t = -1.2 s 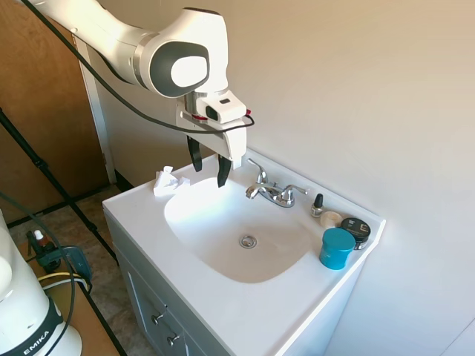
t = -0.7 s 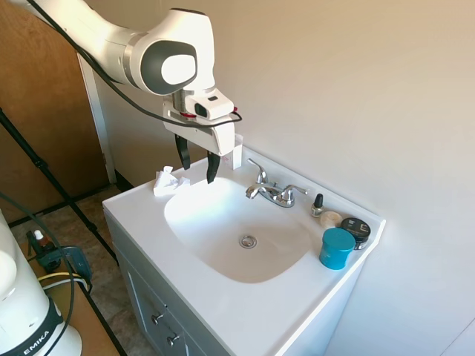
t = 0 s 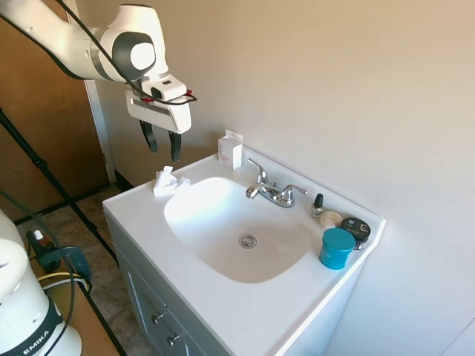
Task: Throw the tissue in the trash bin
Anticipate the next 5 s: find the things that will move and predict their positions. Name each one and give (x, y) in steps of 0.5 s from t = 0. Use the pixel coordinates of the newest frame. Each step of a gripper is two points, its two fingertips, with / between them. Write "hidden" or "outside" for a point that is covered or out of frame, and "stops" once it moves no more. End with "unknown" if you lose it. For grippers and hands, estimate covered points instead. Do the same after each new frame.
crumpled white tissue: (169, 183) (169, 183) (169, 184) (168, 184) (169, 186) (170, 182) (157, 157) (156, 164) hidden hidden hidden
robot gripper: (154, 152)/(175, 162) (152, 163)/(173, 173) (153, 172)/(172, 180) (155, 179)/(170, 185) (159, 179)/(167, 182) (163, 174)/(167, 177) (149, 150)/(153, 152) (149, 157)/(152, 160) (149, 167)/(154, 169) (149, 175)/(155, 177) (148, 175)/(157, 177)

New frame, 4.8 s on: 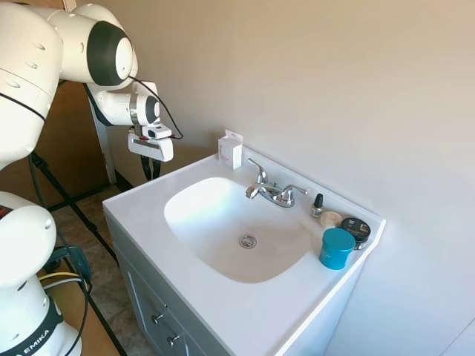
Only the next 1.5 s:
robot gripper: (149, 180)/(155, 182) (146, 165)/(159, 170) (147, 144)/(163, 149) (172, 144)/(189, 152)

